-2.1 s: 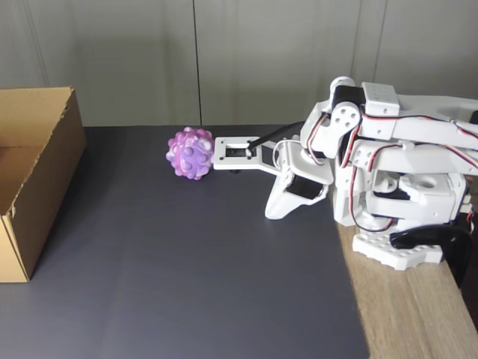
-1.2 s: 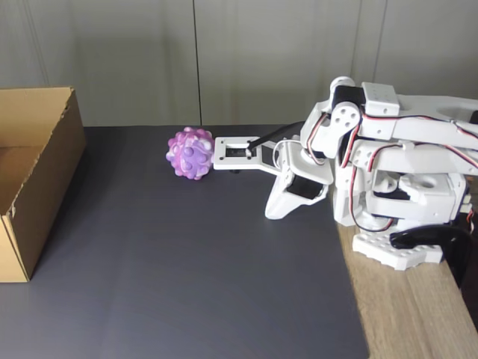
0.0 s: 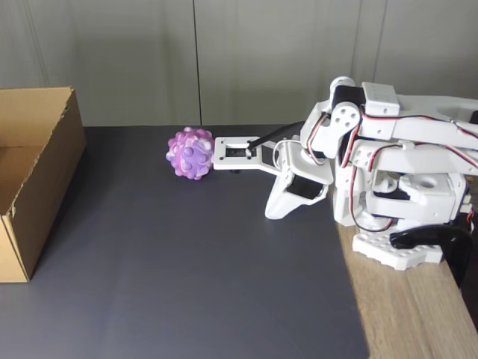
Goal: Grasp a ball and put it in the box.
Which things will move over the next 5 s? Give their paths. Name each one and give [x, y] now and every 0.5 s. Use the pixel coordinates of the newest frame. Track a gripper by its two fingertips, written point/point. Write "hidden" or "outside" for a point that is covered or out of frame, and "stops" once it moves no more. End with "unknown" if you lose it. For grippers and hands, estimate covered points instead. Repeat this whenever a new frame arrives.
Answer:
gripper: [176, 113]/[176, 113] [176, 113]/[176, 113] [176, 113]/[176, 113] [181, 107]/[181, 107] [181, 63]/[181, 64] outside outside outside/[141, 32] [129, 12]/[137, 57] [132, 22]/[139, 66] [130, 36]/[136, 74]

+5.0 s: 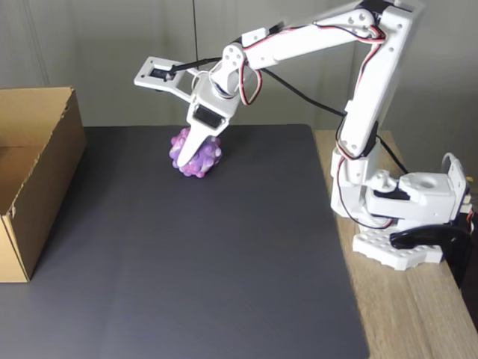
purple bumpy ball: [196, 152] [194, 149] [193, 147] [151, 104] [92, 49] [35, 47] [0, 63] [0, 105] [0, 123] [0, 134] hidden
gripper: [130, 36]/[136, 74] [124, 59]/[127, 73] [118, 43]/[120, 52] outside outside outside outside outside outside outside outside

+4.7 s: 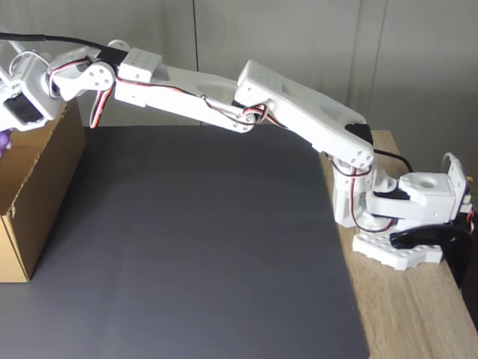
gripper: outside outside outside outside outside outside outside outside outside outside [170, 24]/[170, 24]

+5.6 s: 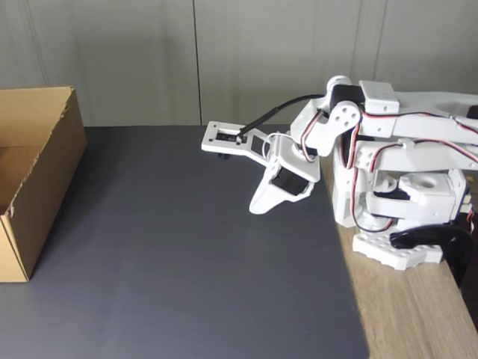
gripper: [166, 92]/[166, 93] [167, 112]/[167, 112] [167, 123]/[167, 124] [171, 136]/[171, 137] stops

